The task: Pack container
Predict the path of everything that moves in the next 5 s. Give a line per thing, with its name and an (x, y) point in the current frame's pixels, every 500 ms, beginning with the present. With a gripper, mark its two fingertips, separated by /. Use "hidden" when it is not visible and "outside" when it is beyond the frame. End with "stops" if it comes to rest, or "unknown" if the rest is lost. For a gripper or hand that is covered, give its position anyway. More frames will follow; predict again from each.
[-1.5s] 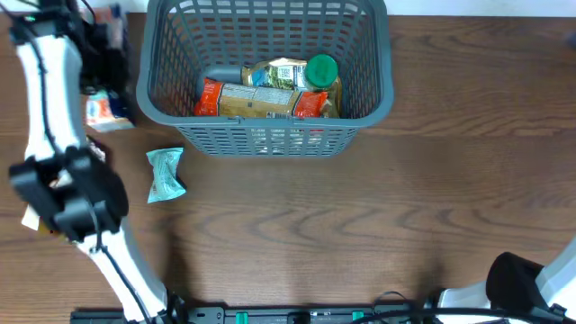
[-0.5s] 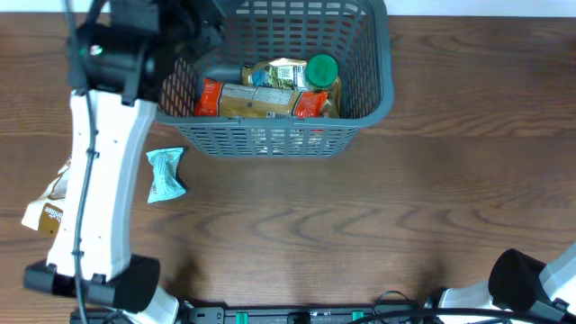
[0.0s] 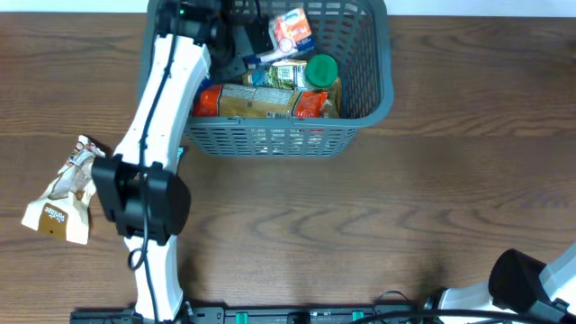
Kleenex tissue multipack: (252, 54) (250, 61) (247, 69) stops
small teal packet: (166, 175) (166, 175) (166, 175) (166, 175) (166, 175) (166, 175) (166, 175) (166, 175) (159, 171) (132, 132) (149, 79)
robot's left gripper: (229, 53)/(234, 67) (229, 57)/(242, 96) outside/(212, 41) (54, 95)/(118, 93) (99, 140)/(146, 132) (127, 176)/(168, 169) (145, 172)/(185, 170) (153, 173)/(181, 171) (166, 178)/(169, 177) (109, 133)/(112, 132) (165, 21)/(169, 23)

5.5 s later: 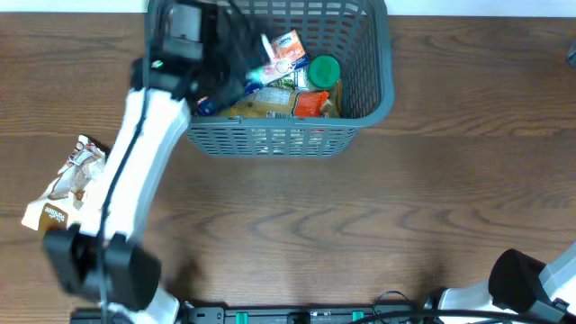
small teal packet: (250, 79) (250, 128) hidden hidden hidden hidden hidden hidden hidden hidden hidden
white and brown food pouch: (68, 192) (68, 192) (68, 192) (68, 192) (68, 192) (68, 192) (70, 191) (72, 190) (74, 189) (55, 91) (131, 36)
robot's left gripper: (236, 74)/(237, 77) (226, 92)/(242, 129) (186, 13)/(219, 57) outside/(65, 100) (47, 192)/(21, 146) (86, 197)/(54, 168) (95, 197)/(64, 172) (94, 196)/(78, 184) (91, 185)/(86, 180) (53, 102)/(52, 93) outside

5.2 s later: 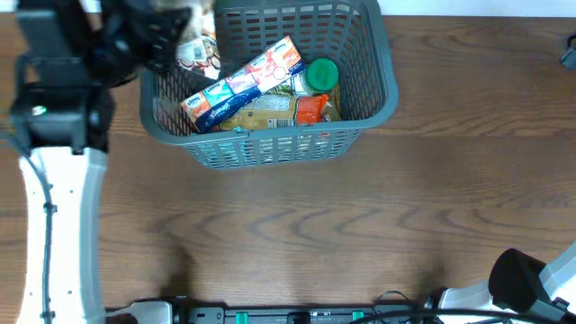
white and brown food pouch: (187, 25) (220, 27) (238, 56) (232, 69) (229, 83) (229, 89) stops
robot's left gripper: (178, 3)/(188, 9) (198, 15)/(204, 23) (221, 51)/(225, 59) (216, 65)/(223, 83) (190, 40)/(222, 77) (80, 72)/(149, 85) (95, 132)/(156, 137) (114, 171)/(172, 177) (118, 200)/(176, 205) (123, 214)/(179, 219) (123, 214)/(179, 219)
robot's right gripper: outside (574, 48)/outside (574, 45)/outside (574, 44)/outside (565, 3)/outside (504, 34)/(566, 42) (495, 81)/(555, 97) (440, 167)/(496, 174) (425, 210)/(479, 214) (425, 213)/(479, 217) (430, 219)/(486, 223)

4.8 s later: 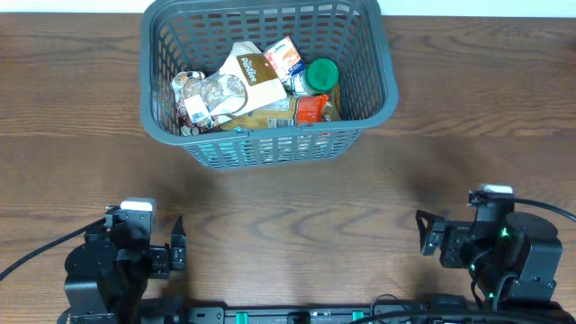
robot's left gripper: (123, 214)/(179, 219) (123, 214)/(179, 219) (124, 214)/(179, 219) (124, 214)/(179, 219) (124, 214)/(179, 219) (128, 220)/(184, 227) (142, 172)/(195, 179) (143, 181)/(193, 184) stops
robot's right gripper: (426, 214)/(480, 218) (432, 210)/(492, 209) (401, 177)/(455, 168) (397, 183)/(447, 176) stops

